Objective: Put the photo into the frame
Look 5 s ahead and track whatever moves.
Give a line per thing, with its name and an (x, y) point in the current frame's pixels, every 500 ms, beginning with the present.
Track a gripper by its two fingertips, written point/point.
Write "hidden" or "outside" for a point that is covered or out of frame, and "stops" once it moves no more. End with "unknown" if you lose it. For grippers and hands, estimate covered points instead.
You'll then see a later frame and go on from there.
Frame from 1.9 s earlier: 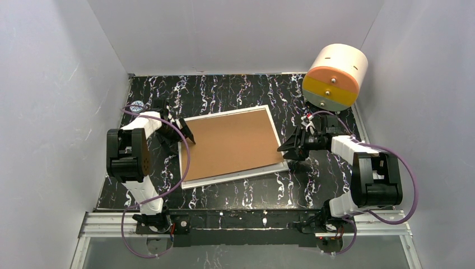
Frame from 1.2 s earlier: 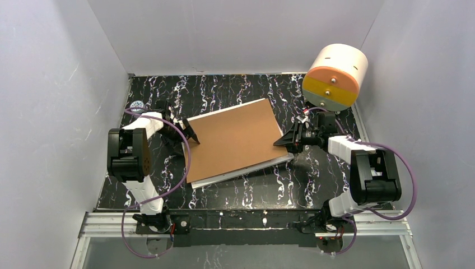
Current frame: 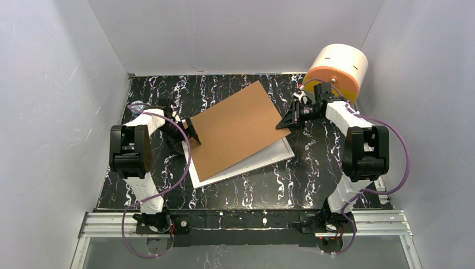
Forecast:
brown backing board: (237, 129) (236, 136) (235, 141) stops
robot's right gripper: (276, 128)/(276, 128) (276, 143)/(278, 145) (277, 144)/(286, 151) (283, 151)/(288, 154) (282, 154)/(287, 156) (282, 145)/(286, 146) (282, 149)/(285, 149) (278, 147)/(288, 148) (275, 139)/(282, 140) (267, 130)/(273, 132) (262, 117)/(267, 118)

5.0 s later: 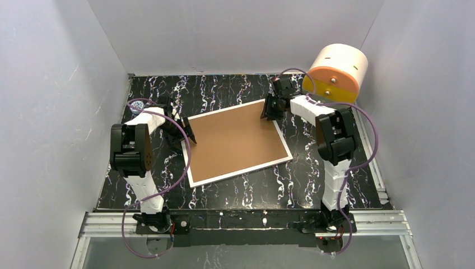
white picture frame: (232, 140) (232, 140) (232, 140) (232, 140) (232, 140) (232, 141) (236, 144) (240, 148) (242, 149) (242, 149) (246, 152)
brown backing board: (232, 140) (232, 140) (232, 140) (232, 140) (232, 140) (232, 141) (236, 144) (240, 148) (242, 149) (242, 149) (246, 152)
robot's left gripper: (183, 150)/(195, 143) (183, 150)/(195, 143) (182, 150)/(197, 141) (178, 123)/(195, 116) (192, 114)/(206, 108) (194, 117)/(208, 112) (190, 137)/(201, 132) (197, 164)/(206, 159) (193, 147)/(207, 141) (202, 141)/(211, 136) (206, 157)/(210, 153)
robot's right gripper: (262, 117)/(268, 119) (259, 115)/(265, 116) (253, 108)/(259, 109) (249, 111)/(260, 115) (264, 147)/(280, 154) (266, 158)/(282, 166) (273, 139)/(286, 149) (273, 118)/(283, 126) (277, 118)/(291, 126) (274, 133)/(288, 140) (271, 135)/(285, 142)

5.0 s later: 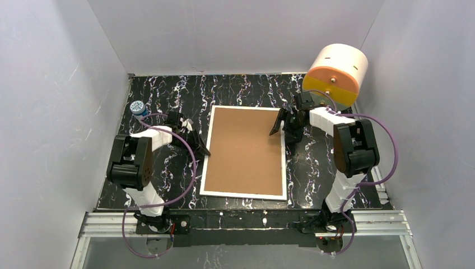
robot's left gripper: (205, 157)/(210, 154) (209, 166)/(214, 162) (206, 143)/(213, 138) (210, 139)/(214, 135) (209, 139)/(213, 137) (209, 141)/(213, 138) (210, 140)/(213, 136) (212, 140)/(215, 137) (212, 141)/(214, 139) (212, 141)/(214, 139) (212, 139)/(217, 135)
robot's right gripper: (271, 135)/(285, 142) (256, 123)/(271, 127) (224, 128)/(231, 130) (214, 120)/(220, 121) (208, 117)/(214, 119) (210, 119)/(216, 119) (210, 119)/(216, 119) (210, 119)/(216, 119) (213, 120)/(217, 120) (219, 121)/(223, 122) (249, 114)/(253, 115)

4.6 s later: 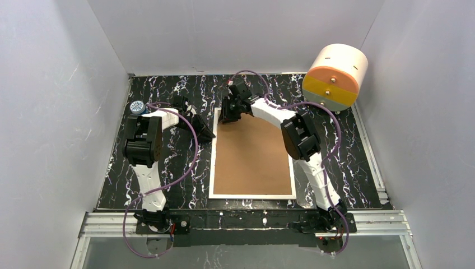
white picture frame: (251, 152) (251, 152) (251, 152) (253, 152) (256, 153) (261, 151) stops
brown backing board: (251, 152) (251, 152) (251, 152) (253, 152) (256, 153) (261, 151) stops
robot's left gripper: (212, 141)/(214, 139) (212, 139)/(218, 134) (211, 143)/(218, 137) (214, 155)/(219, 152) (217, 171)/(220, 169) (223, 164)/(227, 162) (223, 158)/(226, 156) stops
robot's right gripper: (220, 121)/(224, 121) (262, 111)/(271, 114) (267, 146)/(277, 150) (265, 147)/(274, 150) (249, 144)/(257, 148) (244, 152)/(253, 153) (233, 159)/(233, 159) (225, 167)/(225, 167) stops

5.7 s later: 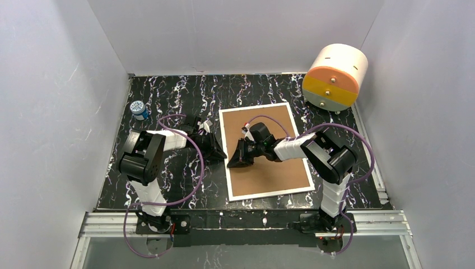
robot's left gripper: (223, 160)/(226, 159) (223, 160)/(225, 159) (223, 159)/(226, 157) (222, 155)/(225, 153) (223, 152)/(225, 150) stops
robot's right gripper: (229, 165)/(229, 165) (232, 166)/(233, 167) (237, 161)/(238, 161) (230, 144)/(232, 145) (225, 145)/(225, 145) (225, 145)/(225, 145) (226, 145)/(226, 145) (227, 145)/(227, 145) (228, 146)/(228, 146) (232, 146)/(232, 146) (240, 137)/(242, 138)

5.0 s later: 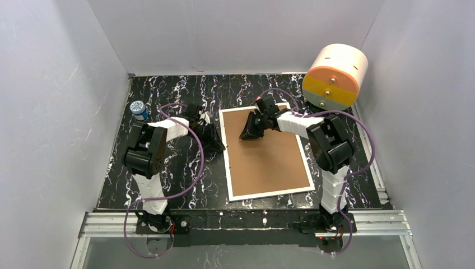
robot's left gripper: (220, 150)/(224, 148) (221, 142)/(225, 140) (222, 142)/(224, 141) (222, 142)/(224, 141) (222, 142)/(223, 141) (222, 142)/(223, 141) (222, 142)/(223, 141) (220, 141)/(223, 139) (205, 138)/(222, 130) (196, 161)/(214, 152) (195, 170)/(213, 160)
robot's right gripper: (240, 137)/(242, 138) (227, 126)/(228, 126) (223, 125)/(223, 125) (223, 125)/(223, 125) (224, 125)/(224, 125) (225, 125)/(225, 125) (228, 125)/(228, 125) (250, 111)/(252, 112) (285, 119)/(305, 127) (302, 150)/(320, 161) (296, 166)/(312, 178)

